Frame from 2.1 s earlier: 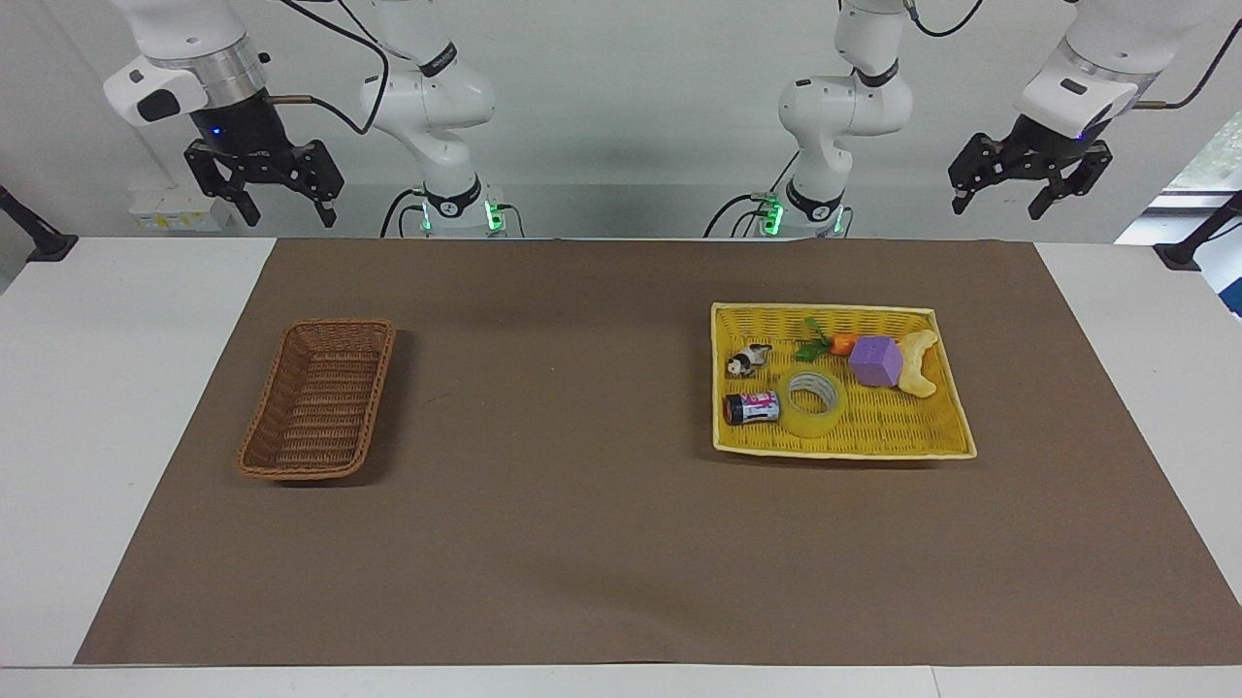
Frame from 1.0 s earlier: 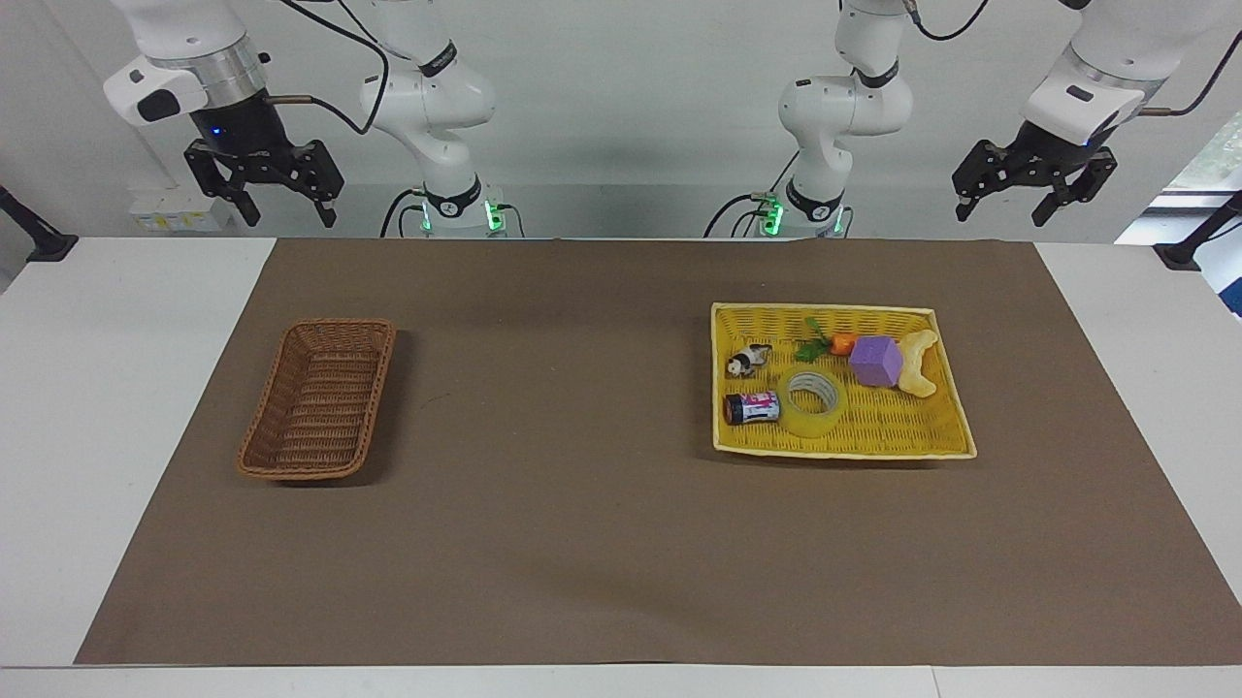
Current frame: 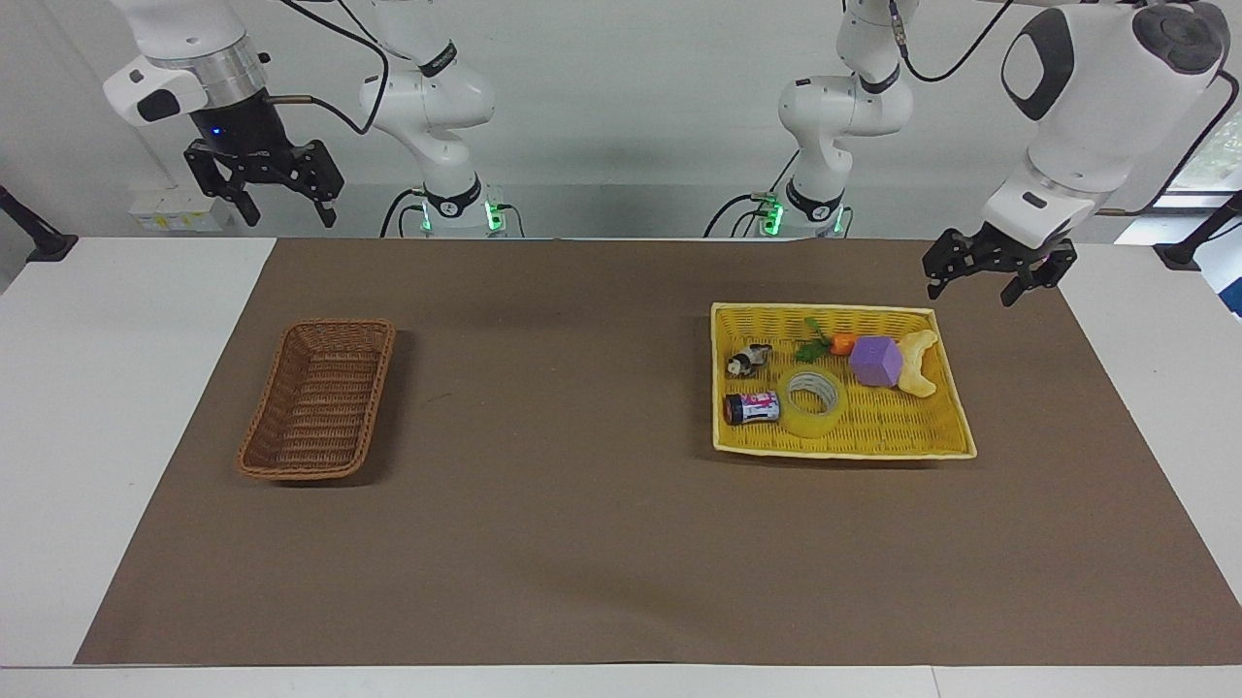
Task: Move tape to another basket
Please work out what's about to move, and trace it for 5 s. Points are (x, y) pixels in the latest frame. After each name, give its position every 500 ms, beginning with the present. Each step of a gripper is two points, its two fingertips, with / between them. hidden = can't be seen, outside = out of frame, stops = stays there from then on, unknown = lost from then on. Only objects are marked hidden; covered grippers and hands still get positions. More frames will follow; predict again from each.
yellow tape roll: (811, 403) (811, 403) (811, 403) (810, 403) (811, 397) (827, 364) (767, 332) (690, 309) (616, 268) (585, 243) (576, 235)
robot's left gripper: (937, 293)/(1005, 298) (877, 344)/(940, 352) (834, 389)/(890, 395) (813, 406)/(836, 406) (828, 403)/(840, 403) (853, 373)/(867, 372) (786, 341)/(798, 341) (685, 318)/(696, 320) (618, 286)/(628, 293) (586, 258)/(596, 267) (587, 259)/(596, 268)
robot's right gripper: (257, 221)/(328, 222) (257, 221)/(328, 222) (257, 221)/(328, 222) (257, 221)/(328, 222) (257, 221)/(328, 222) (257, 221)/(328, 222) (257, 221)/(328, 222) (258, 221)/(329, 222) (297, 214)/(369, 211) (386, 219)/(453, 197) (473, 243)/(533, 207)

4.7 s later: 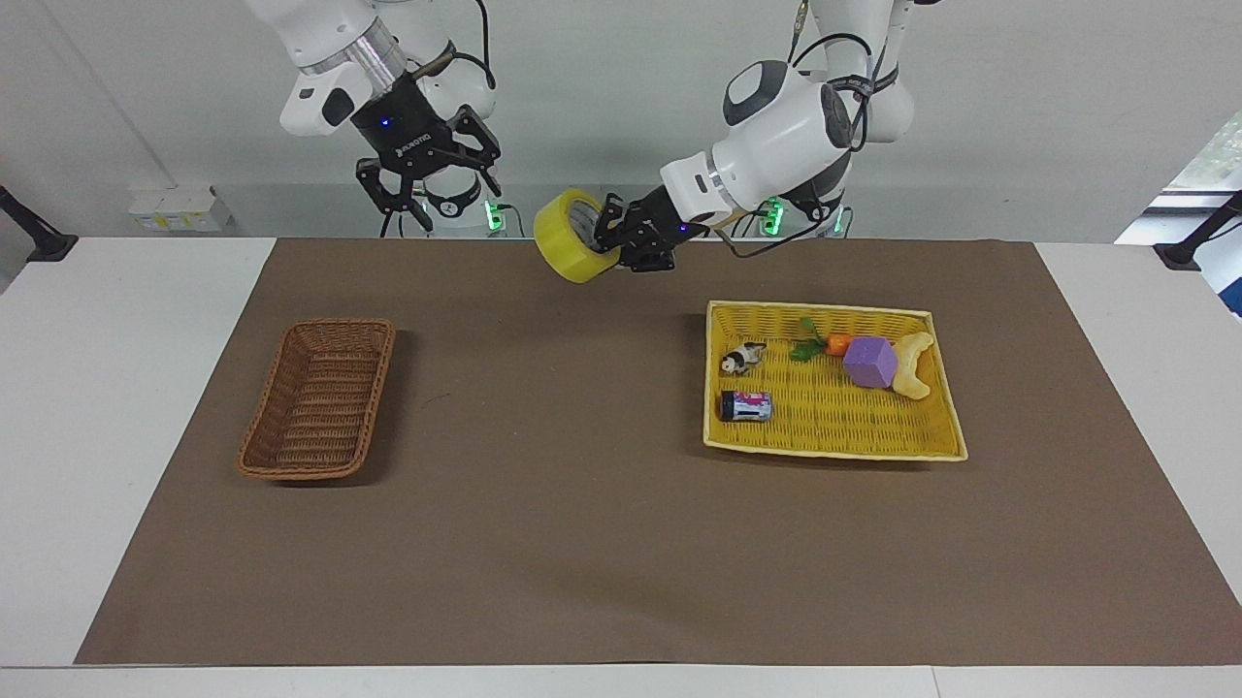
yellow tape roll: (576, 235) (576, 235) (576, 235) (576, 237) (571, 241) (553, 243) (499, 248) (361, 322) (327, 378) (330, 397) (330, 406)
robot's left gripper: (587, 259)/(596, 268) (586, 259)/(596, 268) (586, 259)/(596, 268) (584, 259)/(594, 268) (580, 234)/(607, 261) (614, 234)/(655, 270) (758, 306)/(805, 324) (888, 325)/(947, 326) (963, 261)/(1029, 262) (964, 250)/(1030, 250) (964, 250)/(1030, 250)
robot's right gripper: (429, 223)/(493, 192) (498, 255)/(556, 217) (527, 255)/(583, 217) (542, 255)/(575, 230) (537, 257)/(570, 233) (529, 260)/(561, 238) (434, 271)/(465, 249) (319, 336)/(349, 321) (287, 401)/(312, 387) (297, 420)/(319, 408) (291, 426)/(323, 405)

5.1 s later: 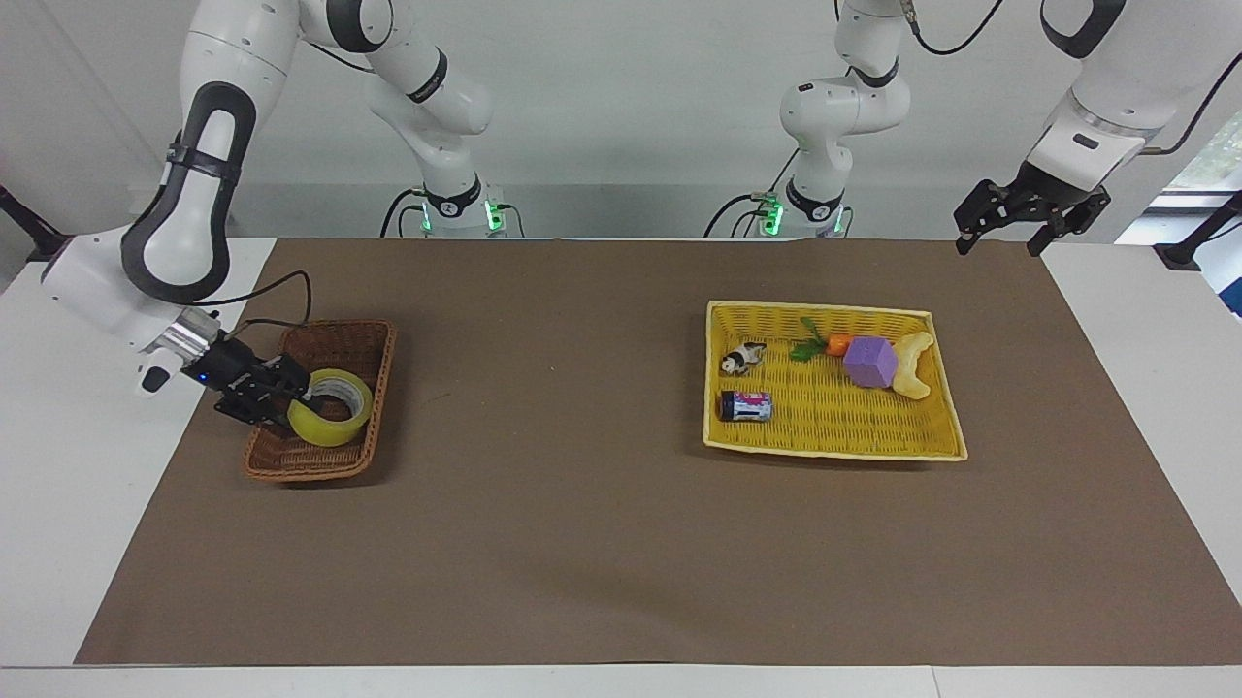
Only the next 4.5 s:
robot's right gripper: (287, 427)/(323, 403) (248, 412)/(301, 387) (291, 372)/(354, 356) (306, 289)/(371, 286) (269, 209)/(340, 210) (293, 199)/(362, 201) (273, 205)/(346, 208) stops

